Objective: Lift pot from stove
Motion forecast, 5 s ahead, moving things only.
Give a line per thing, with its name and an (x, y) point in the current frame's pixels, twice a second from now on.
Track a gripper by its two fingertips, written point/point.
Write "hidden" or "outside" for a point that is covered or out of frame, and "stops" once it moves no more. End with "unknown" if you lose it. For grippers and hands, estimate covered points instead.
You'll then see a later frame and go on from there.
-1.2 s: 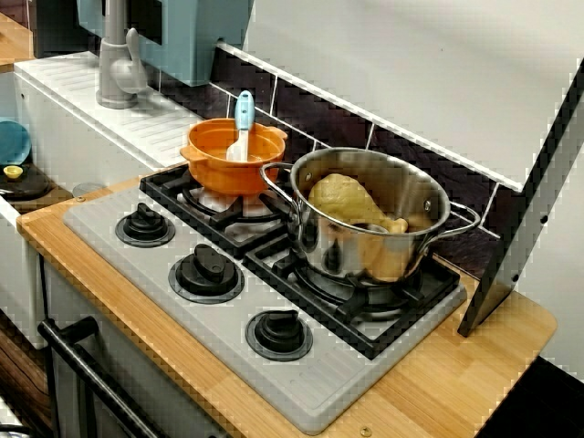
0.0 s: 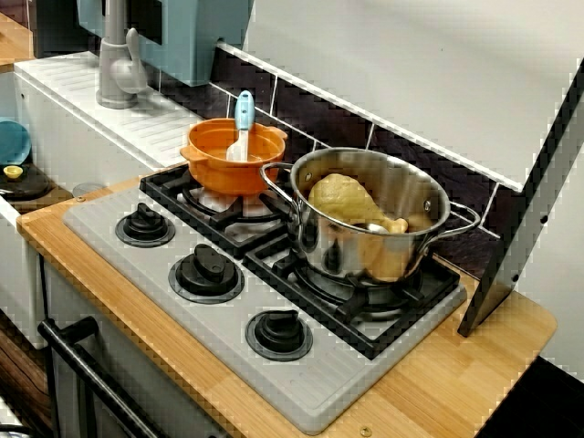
black robot gripper: outside outside outside (186, 39)/(228, 56) (173, 42)/(217, 59) (161, 45)/(207, 62) (162, 56)/(209, 72) (164, 83)/(209, 98) (166, 109)/(208, 124) (169, 124)/(210, 139) (172, 139)/(214, 154)

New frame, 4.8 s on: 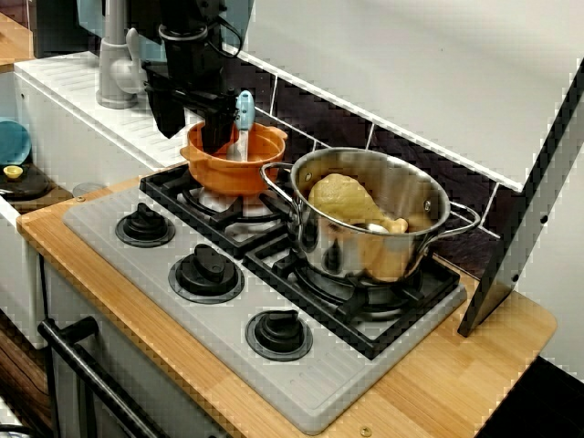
orange pot: (235, 157) (235, 157) (235, 157) (237, 158) (234, 160) (247, 124) (264, 89) (279, 69) (289, 53) (295, 43) (298, 36)
white spatula with blue handle: (242, 128) (242, 128) (242, 128) (245, 129) (247, 133) (264, 97) (283, 60) (297, 37) (303, 19) (303, 10) (301, 5)
black robot gripper: (171, 136)/(212, 152) (173, 139)/(215, 155) (175, 140)/(216, 156) (185, 144)/(206, 151) (186, 141)/(201, 148) (198, 101)/(215, 108) (213, 63)/(233, 71) (226, 44)/(248, 52) (235, 29)/(258, 36) (240, 19)/(263, 25) (243, 12)/(266, 16)

